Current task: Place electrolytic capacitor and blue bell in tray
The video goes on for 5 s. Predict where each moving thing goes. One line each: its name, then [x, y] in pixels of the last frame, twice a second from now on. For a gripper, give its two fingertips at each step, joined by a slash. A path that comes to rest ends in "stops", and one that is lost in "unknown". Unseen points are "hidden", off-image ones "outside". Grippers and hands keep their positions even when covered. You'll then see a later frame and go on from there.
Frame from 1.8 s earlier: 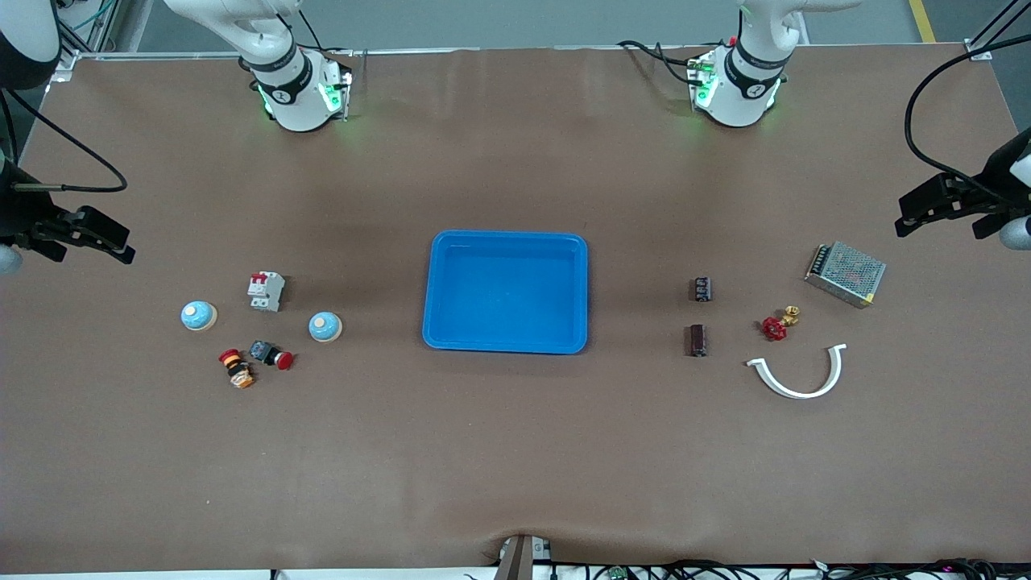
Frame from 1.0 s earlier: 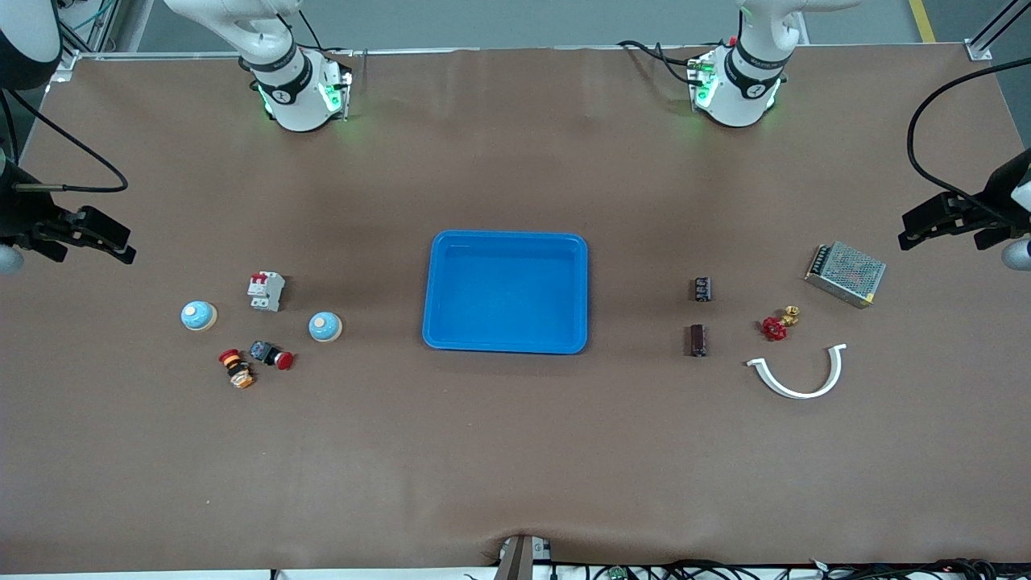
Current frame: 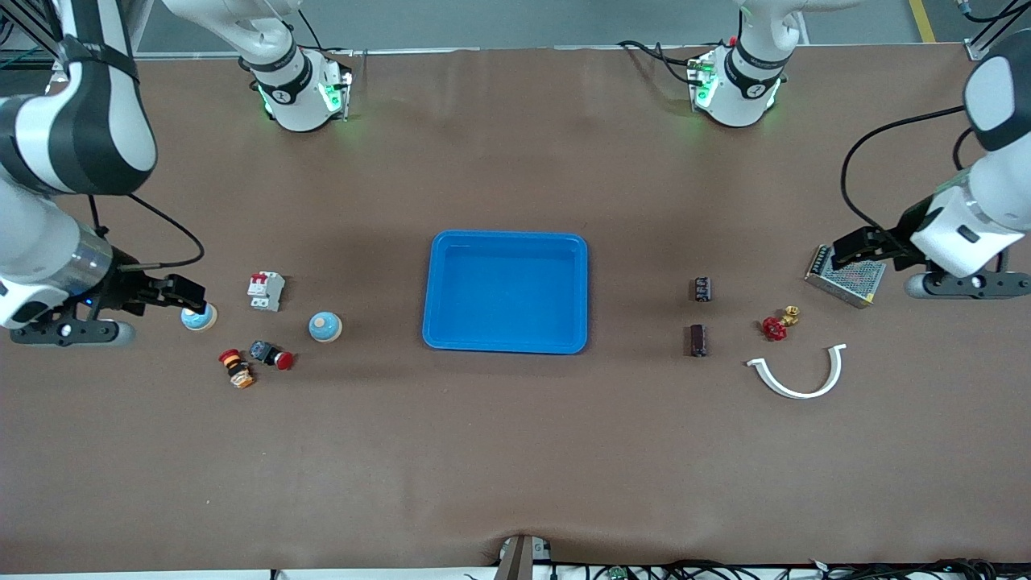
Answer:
robot's left gripper: [836, 265]/[893, 266] [781, 257]/[833, 258] [743, 258]/[792, 258] [715, 265]/[761, 266] [694, 281]/[736, 283] [683, 288]/[724, 290] [680, 289]/[720, 293] [680, 289]/[720, 293] [689, 292]/[707, 294] [691, 294]/[706, 295] [685, 291]/[700, 288]
robot's right gripper: [145, 310]/[201, 308] [185, 336]/[237, 336] [226, 350]/[274, 351] [250, 345]/[296, 345] [262, 334]/[307, 333] [277, 332]/[320, 330] [284, 330]/[327, 328] [296, 328]/[338, 325] stops

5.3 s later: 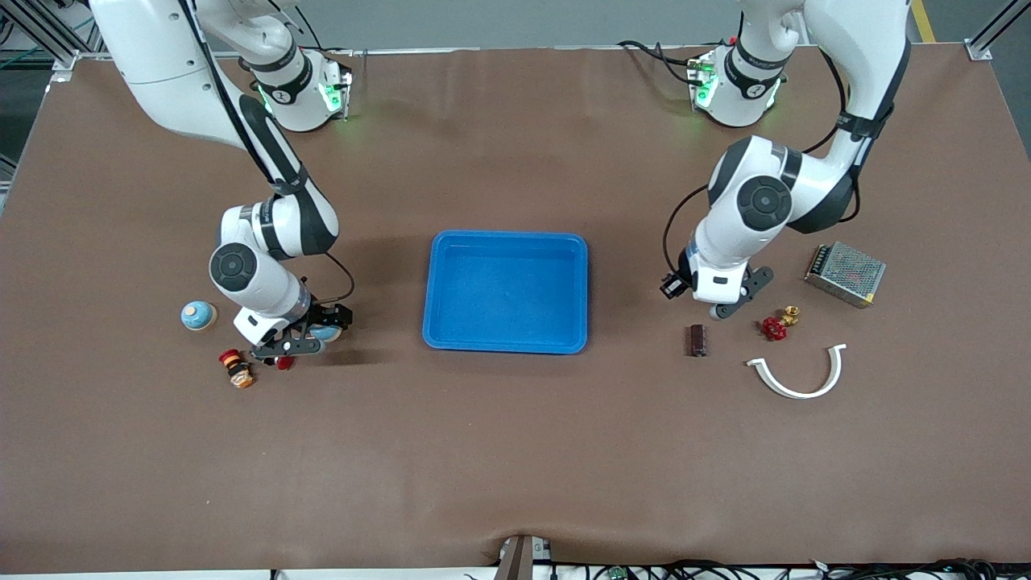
blue bell: [325, 332] [325, 332] [326, 334] [342, 328] [382, 306] [430, 279] hidden hidden hidden hidden hidden
black electrolytic capacitor: [672, 287] [645, 292] [600, 305] [567, 314] [554, 318] stops
robot's left gripper: [669, 292]/[680, 282] [643, 298]/[648, 284] [597, 312]/[597, 296] [567, 321]/[567, 307] [552, 325]/[553, 311] [555, 330]/[555, 316] [554, 336]/[556, 312] [557, 342]/[561, 302] [572, 336]/[584, 294] [596, 341]/[614, 298] [623, 344]/[648, 303]
robot's right gripper: [303, 328]/[343, 325] [306, 328]/[342, 326] [312, 329]/[339, 327] [323, 327]/[351, 327] [371, 300]/[400, 303] [423, 271]/[452, 275] [444, 259]/[473, 263] [456, 263]/[483, 267] [458, 263]/[485, 266] [457, 262]/[490, 266] [452, 257]/[493, 260]

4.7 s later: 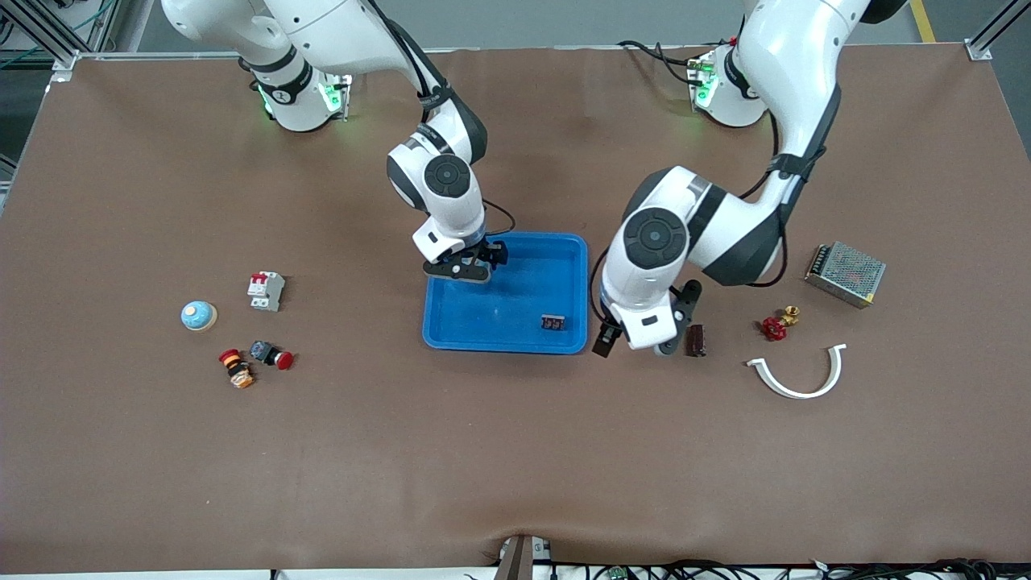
robot's left gripper: [604, 344]/[624, 302] [629, 340]/[657, 300] [646, 338]/[683, 306] [662, 336]/[712, 325] [679, 339]/[728, 340] [684, 335]/[730, 337] [679, 325]/[721, 328] [681, 330]/[723, 332] [683, 339]/[724, 341] [678, 339]/[720, 342] [685, 339]/[706, 340]
robot's right gripper: [454, 261]/[493, 265] [433, 256]/[477, 258] [320, 268]/[370, 265] [211, 292]/[262, 282] [153, 303]/[202, 291] [149, 316]/[195, 301] [158, 317]/[202, 301] [170, 313]/[212, 296] [160, 314]/[202, 298] [168, 320]/[209, 304] [174, 323]/[214, 306]

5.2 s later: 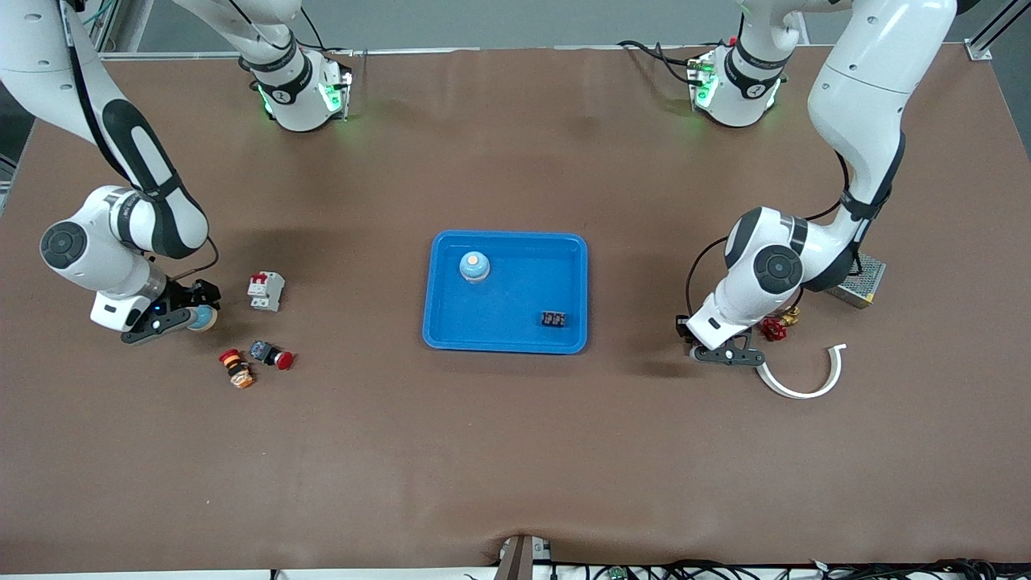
blue bell: [201, 317] [201, 317] [201, 317] [201, 319] [198, 322] [158, 325] [173, 324] [241, 320] [319, 314] [386, 309] [434, 311]
dark brown electrolytic capacitor: [698, 340] [689, 344] [677, 348] [650, 342] [602, 314] [570, 284] [555, 270] stops
robot's left gripper: [689, 339]/[703, 340] [688, 344]/[700, 338] [672, 357]/[677, 345] [645, 349]/[647, 335] [597, 319]/[597, 305] [567, 292]/[566, 278] [549, 275]/[549, 262] stops
robot's right gripper: [175, 323]/[215, 306] [176, 323]/[216, 306] [179, 323]/[216, 307] [185, 322]/[213, 311] [183, 326]/[212, 314] [142, 329]/[173, 314] [146, 322]/[182, 312] [217, 318]/[254, 316] [306, 305]/[341, 309] [381, 297]/[415, 304] [419, 304]/[451, 312]

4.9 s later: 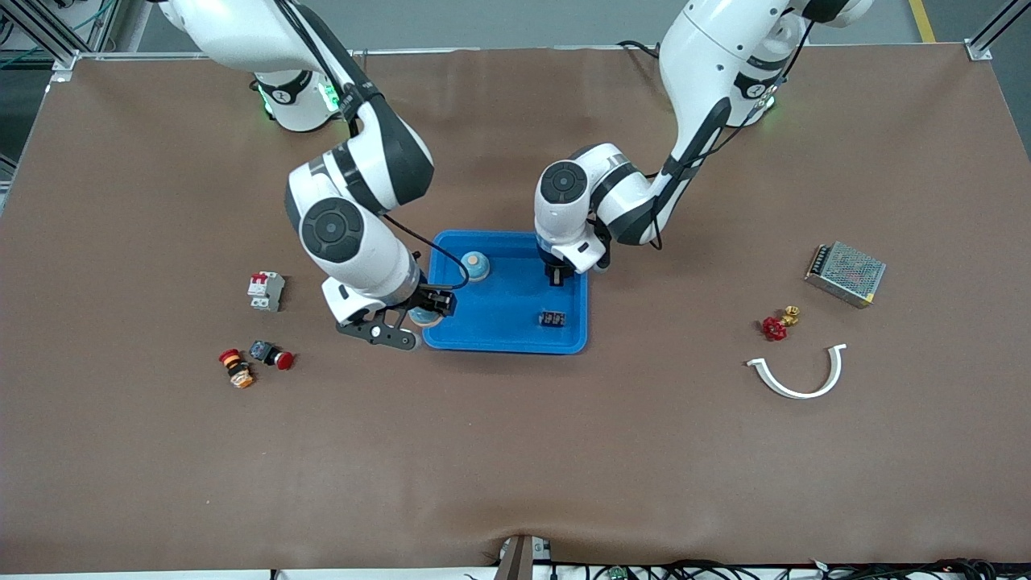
blue bell: [427, 311] [453, 309] [459, 305] [466, 305] stops
robot's left gripper: [555, 278]/[555, 265] [555, 278]/[555, 266] [556, 280]/[556, 266] [556, 290]/[558, 253] [561, 294]/[563, 256] [578, 303]/[580, 262] [610, 330]/[615, 287] [651, 356]/[663, 313] [686, 378]/[705, 337] [719, 395]/[743, 357] [720, 395]/[753, 364]
robot's right gripper: [412, 303]/[445, 311] [440, 302]/[470, 309] [447, 294]/[477, 300] [452, 296]/[481, 303] [459, 301]/[487, 307] [460, 301]/[488, 307] [453, 300]/[493, 308] [432, 259]/[479, 267] [377, 233]/[429, 237] [288, 212]/[345, 209] [176, 235]/[233, 229]

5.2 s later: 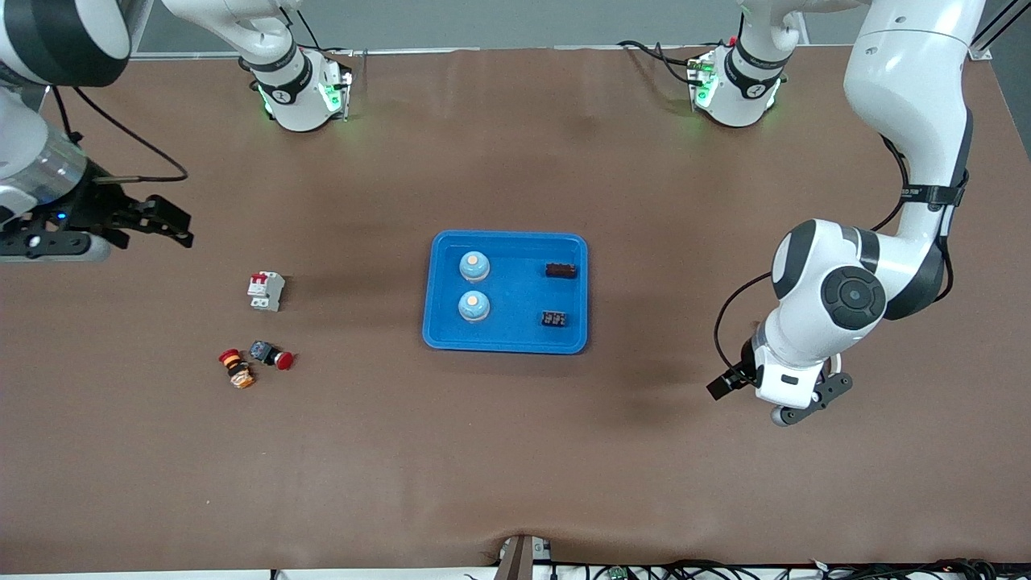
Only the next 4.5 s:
robot's left gripper: [718, 392]/[757, 368] [762, 399]/[811, 392] [809, 412]/[859, 403] [808, 411]/[858, 403] [823, 408]/[875, 400] [874, 351]/[932, 345] [890, 278]/[955, 273] [896, 220]/[965, 216] [881, 214]/[950, 212] [880, 214]/[950, 212]
robot's right gripper: [130, 244]/[189, 243] [71, 269]/[135, 272] [39, 268]/[104, 273] [22, 262]/[86, 268] [17, 262]/[87, 265] [20, 264]/[89, 265] [23, 264]/[92, 265] [32, 257]/[99, 258] stops

